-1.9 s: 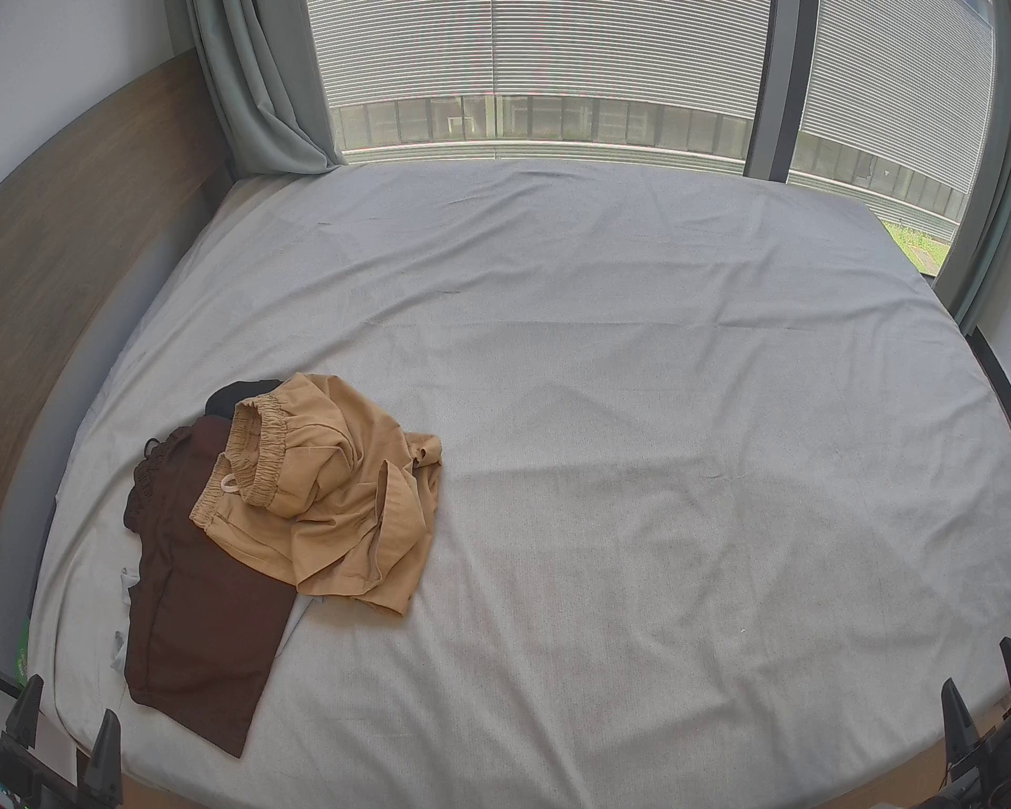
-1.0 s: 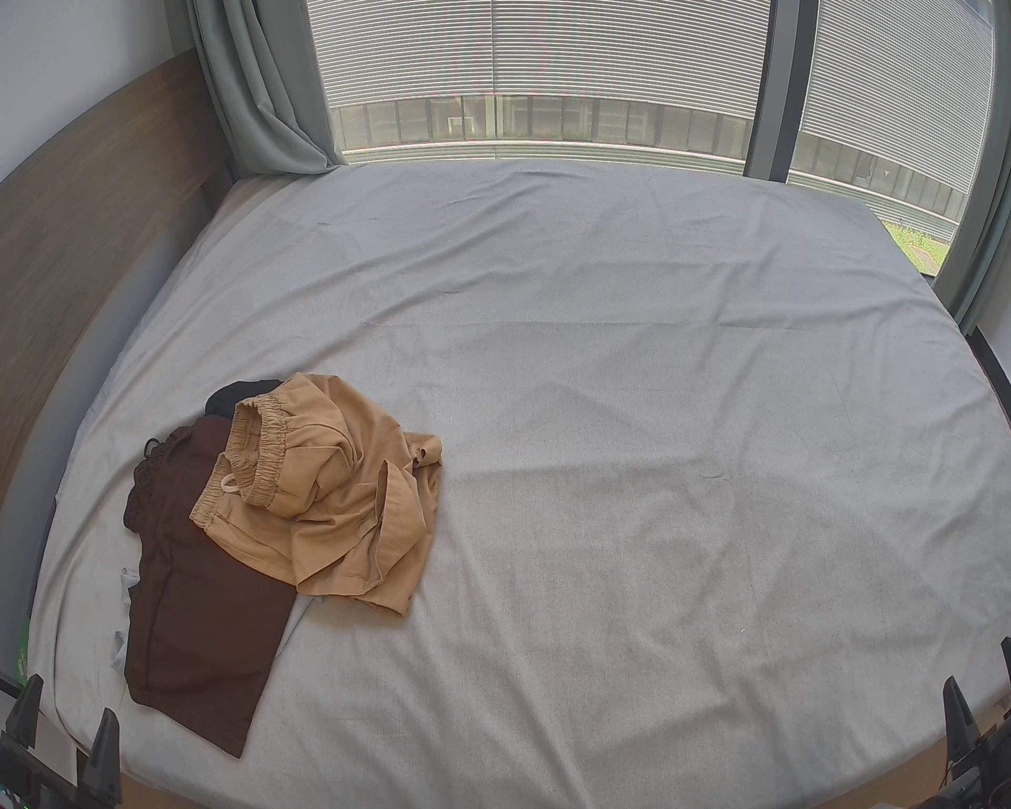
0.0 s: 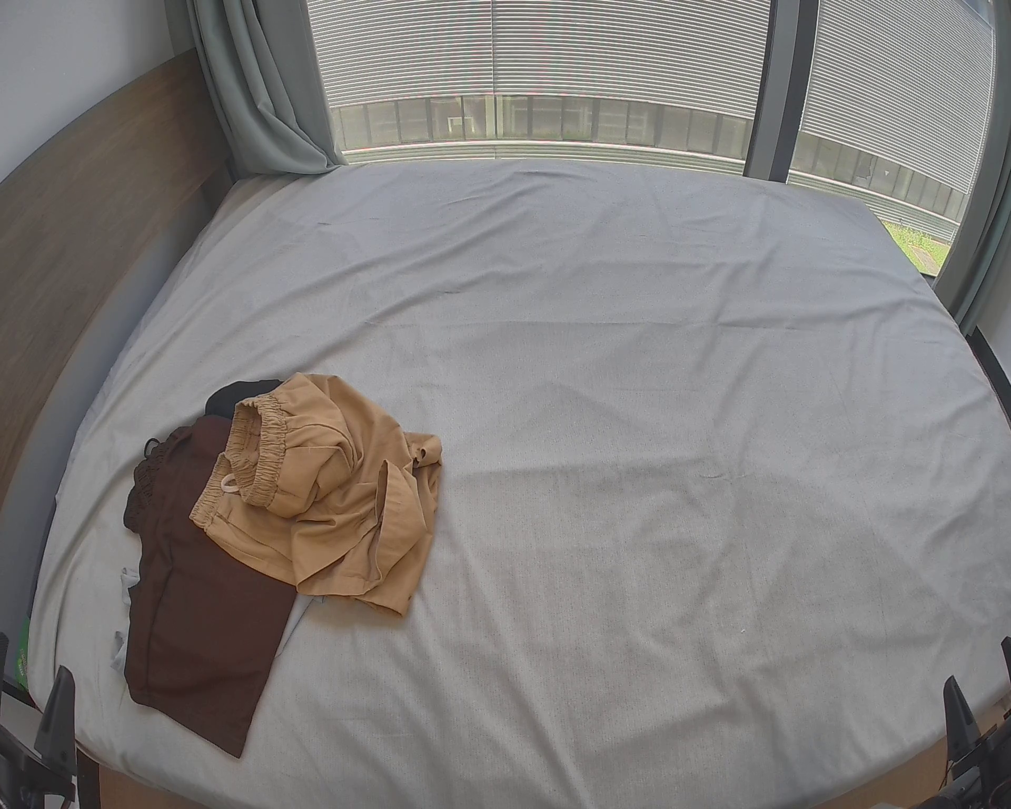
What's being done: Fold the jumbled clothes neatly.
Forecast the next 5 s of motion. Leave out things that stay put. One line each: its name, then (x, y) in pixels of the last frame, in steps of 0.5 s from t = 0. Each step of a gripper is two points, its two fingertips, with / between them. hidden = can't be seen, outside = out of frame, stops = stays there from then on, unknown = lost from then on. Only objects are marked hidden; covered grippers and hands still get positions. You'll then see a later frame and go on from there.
robot's left gripper: (7, 636)/(66, 669) (33, 621)/(81, 643) (57, 558)/(102, 556) (104, 530)/(155, 522) (129, 509)/(181, 499) (164, 494)/(213, 485) (174, 477)/(219, 459) (197, 455)/(242, 437) (234, 460)/(279, 444) (250, 456)/(295, 439) (274, 443)/(319, 425)

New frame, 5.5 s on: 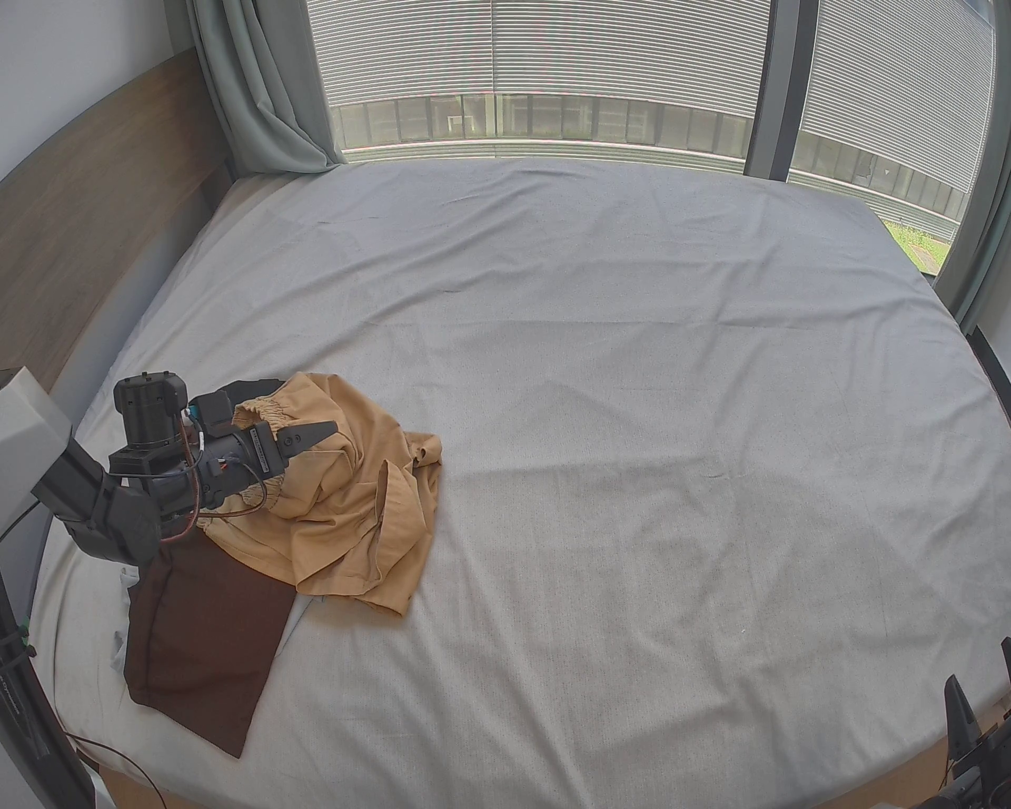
tan drawstring shorts: (325, 493) (326, 493) (327, 491) (329, 489) (332, 487) (334, 485) (356, 482) (390, 480) (474, 496) (536, 526) (627, 539)
robot's left gripper: (289, 447)/(335, 430) (306, 447)/(326, 440) (308, 441)/(310, 439) (285, 434)/(287, 432) (296, 426)/(298, 424) (311, 385)/(314, 381) (358, 358)/(360, 353) (432, 342)/(435, 337) (520, 324)/(523, 318) (666, 356)/(670, 350) (777, 301)/(781, 294)

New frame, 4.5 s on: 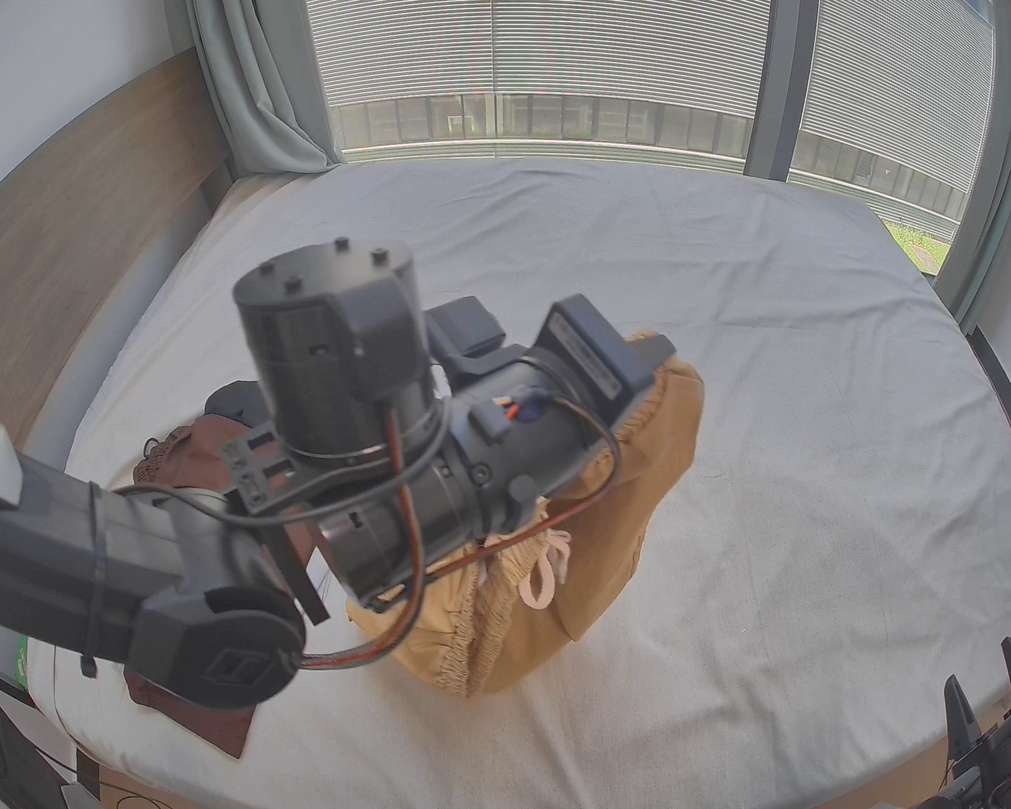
tan drawstring shorts: (536, 526) (627, 539) (602, 535) (577, 531) (556, 534) (540, 543) (532, 553) (530, 566) stops
robot's left gripper: (666, 356)/(670, 350) (777, 301)/(781, 294) (724, 216)/(726, 206) (588, 347)/(591, 340) (511, 383)/(513, 377) (455, 398)/(456, 393) (407, 429)/(409, 425) (390, 476)/(392, 473) stops
robot's right gripper: (952, 676)/(1005, 640) (952, 677)/(1005, 640) (952, 677)/(1005, 640) (952, 676)/(1005, 640) (952, 676)/(1005, 640) (952, 676)/(1005, 640) (952, 676)/(1005, 640) (952, 677)/(1005, 640) (952, 677)/(1005, 640) (968, 662)/outside (990, 595)/outside

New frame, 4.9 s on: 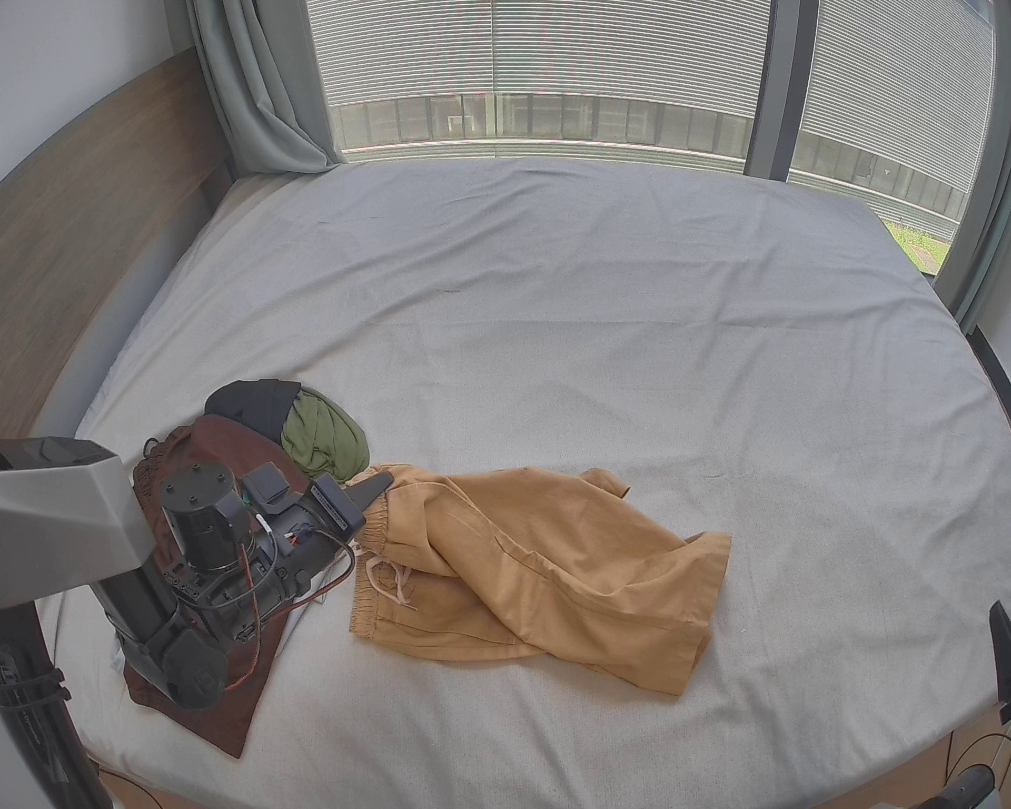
robot's left gripper: (388, 482)/(390, 479) (389, 486)/(391, 484) (387, 488)/(390, 486) (383, 487)/(386, 485) (372, 496)/(375, 495) stops
robot's right gripper: (997, 602)/outside (931, 612)/(975, 560) (864, 625)/(903, 565) (812, 589)/(851, 544) (754, 607)/(797, 570) (728, 619)/(774, 586) (708, 623)/(754, 598) (687, 635)/(734, 614) (664, 649)/(710, 633) (647, 647)/(693, 629) (672, 629)/(675, 628)

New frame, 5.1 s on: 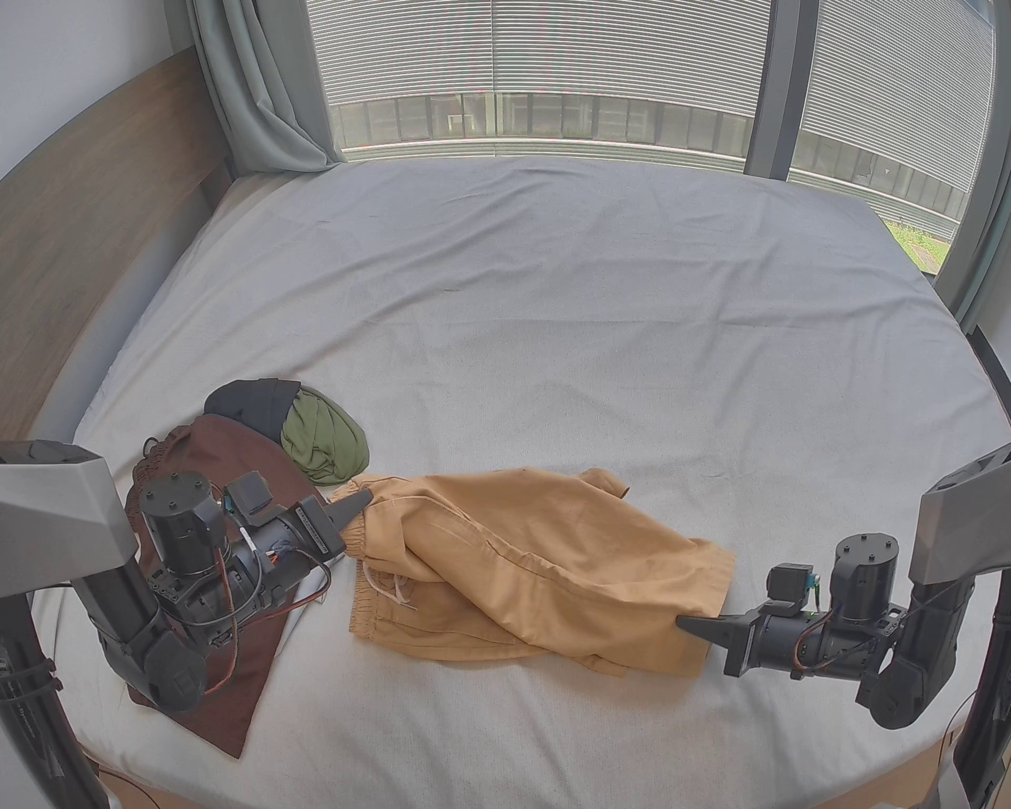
tan drawstring shorts: (531, 572) (532, 569) (531, 570) (531, 570) (531, 569) (526, 567) (519, 564) (515, 556) (513, 546) (515, 536) (517, 524)
robot's left gripper: (367, 499)/(370, 497) (366, 500)/(368, 498) (366, 500)/(369, 498) (366, 498)/(369, 496) (366, 492)/(368, 491) (362, 494)/(364, 493) (345, 504)/(348, 503) (328, 492)/(330, 493) (310, 459)/(312, 459) (303, 443)/(306, 443) (296, 432)/(298, 432)
robot's right gripper: (679, 618)/(681, 617) (698, 582)/(699, 582) (660, 610)/(694, 591) (634, 618)/(671, 597) (655, 604)/(657, 603) (664, 579)/(665, 578) (671, 548)/(673, 547) (680, 521)/(682, 520) (693, 488)/(695, 486) (714, 461)/(715, 460) (729, 443)/(731, 442)

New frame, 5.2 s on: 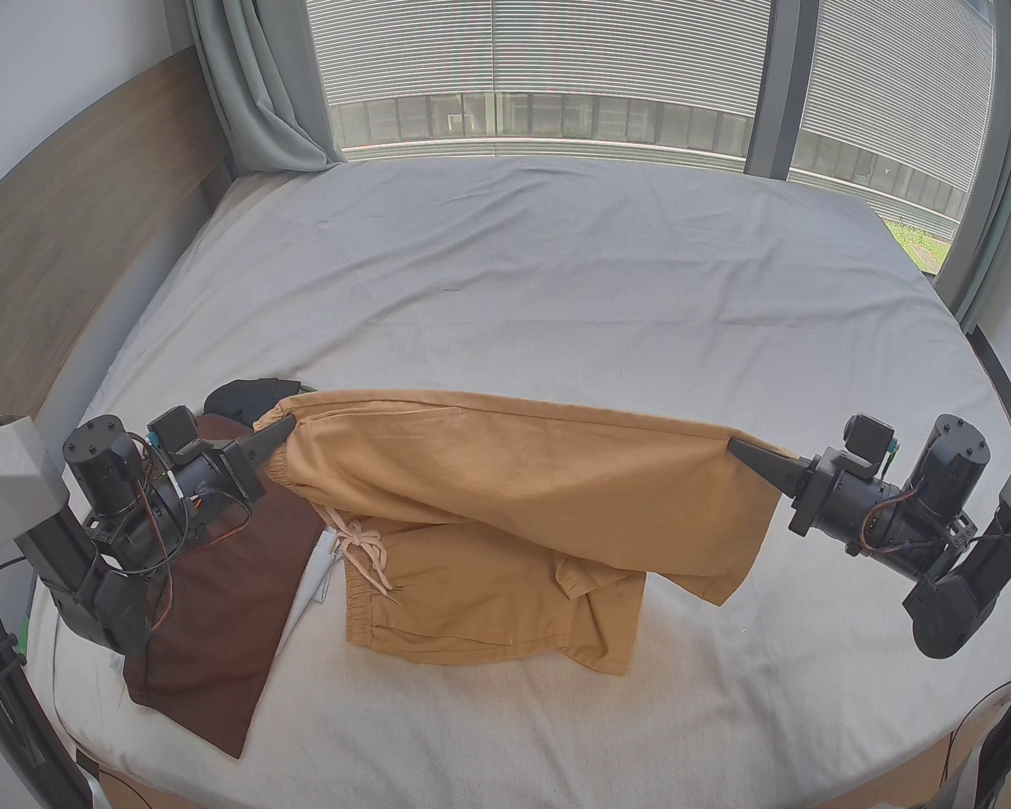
tan drawstring shorts: (518, 518) (519, 517) (520, 515) (516, 512) (512, 505) (508, 496) (507, 487) stops
robot's left gripper: (288, 422)/(291, 422) (284, 416)/(287, 416) (283, 417)/(286, 417) (281, 416)/(284, 415) (283, 408)/(286, 407) (294, 401)/(297, 400) (306, 386)/(309, 385) (317, 379)/(319, 378) (331, 382)/(333, 381) stops
robot's right gripper: (733, 441)/(734, 440) (739, 438)/(740, 438) (750, 433)/(751, 432) (747, 432)/(748, 432) (728, 388)/(729, 387) (713, 351)/(714, 351) (705, 339)/(706, 339) (698, 324)/(699, 324) (683, 320)/(685, 321) (676, 323)/(677, 324) (668, 321)/(675, 323)

